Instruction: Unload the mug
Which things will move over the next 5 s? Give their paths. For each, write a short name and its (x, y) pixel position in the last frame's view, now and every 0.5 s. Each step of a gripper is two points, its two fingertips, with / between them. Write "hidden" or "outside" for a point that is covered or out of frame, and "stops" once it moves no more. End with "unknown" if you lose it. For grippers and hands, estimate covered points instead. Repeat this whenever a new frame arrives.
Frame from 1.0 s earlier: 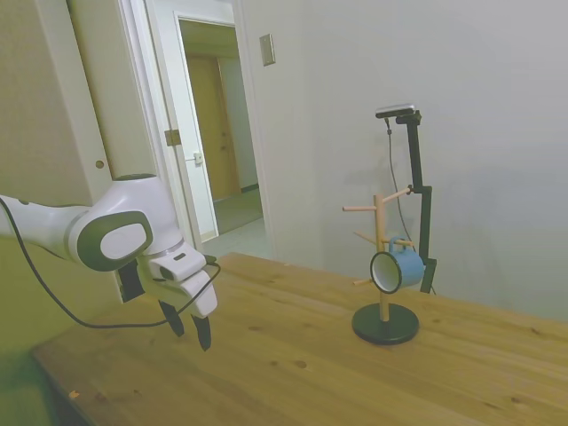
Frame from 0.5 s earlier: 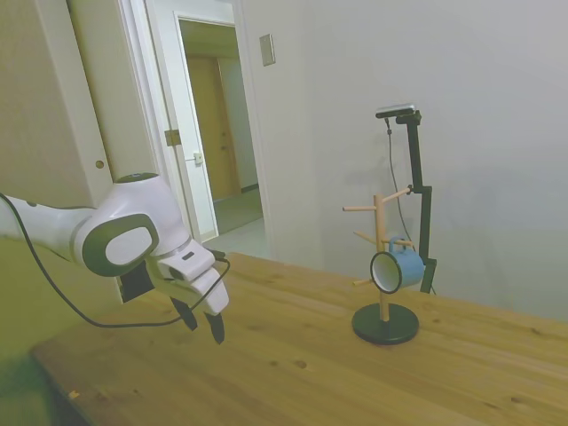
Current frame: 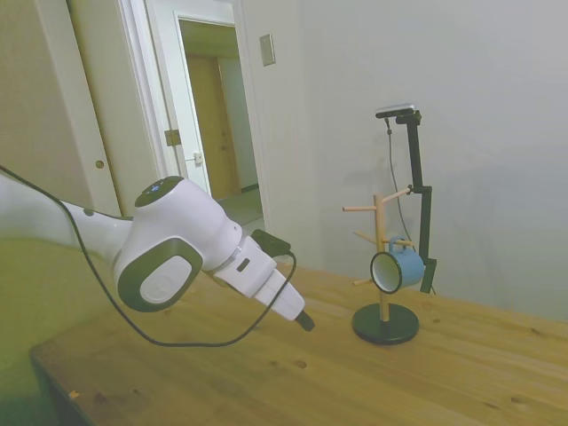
blue mug: (398, 268) (398, 268) (398, 268) (398, 268) (398, 268) (398, 268) (399, 268) (400, 267) (409, 262) (395, 264) (412, 270)
gripper: (302, 329)/(277, 311) (350, 293)/(323, 275) (402, 288)/(371, 267) (429, 296)/(397, 277) (426, 286)/(395, 268) (428, 284)/(396, 268) (425, 280)/(401, 268) (417, 275)/(406, 270) (408, 271)/(407, 271) (397, 261)/(397, 261) (411, 268)/(410, 268)

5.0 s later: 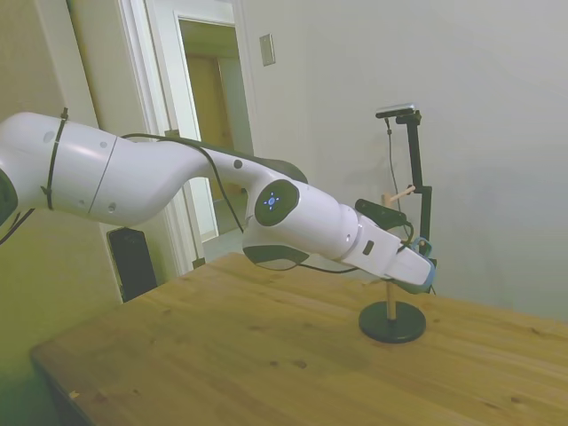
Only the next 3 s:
blue mug: (412, 270) (375, 285) (339, 301) (295, 322) (247, 348) (247, 351) (247, 354)
gripper: (411, 268)/(410, 268) (410, 270)/(409, 269) (353, 283)/(353, 283) (296, 317)/(296, 317) (256, 335)/(256, 335) (255, 343)/(255, 343) (262, 345)/(259, 344)

